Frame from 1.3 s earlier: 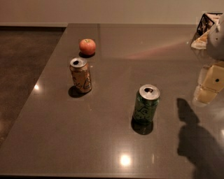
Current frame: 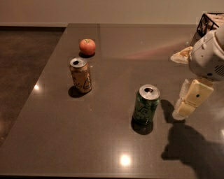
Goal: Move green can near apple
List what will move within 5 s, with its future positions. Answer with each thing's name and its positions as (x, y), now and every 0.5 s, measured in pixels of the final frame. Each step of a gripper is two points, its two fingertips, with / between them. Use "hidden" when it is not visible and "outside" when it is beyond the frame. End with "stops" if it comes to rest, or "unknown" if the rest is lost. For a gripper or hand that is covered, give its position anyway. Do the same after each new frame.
green soda can: (146, 105) (146, 105) (146, 105) (144, 102) (143, 100) (141, 91) (134, 72) (124, 60) (116, 54) (110, 49) (103, 45)
robot gripper: (177, 117)/(172, 58) (165, 123)/(160, 65) (157, 127)/(153, 69) (150, 117)/(147, 73) (143, 108)/(141, 77) (137, 94)/(136, 73) (129, 72)/(132, 54) (118, 58)/(122, 44) (110, 50)/(115, 38) (103, 45)/(108, 34) (96, 40)/(102, 31)

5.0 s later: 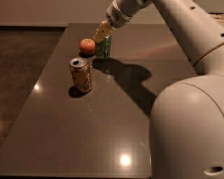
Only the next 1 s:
green soda can: (103, 45) (102, 47) (100, 49)
robot gripper: (96, 40)/(102, 31) (94, 42)/(100, 33) (91, 45)/(98, 35)

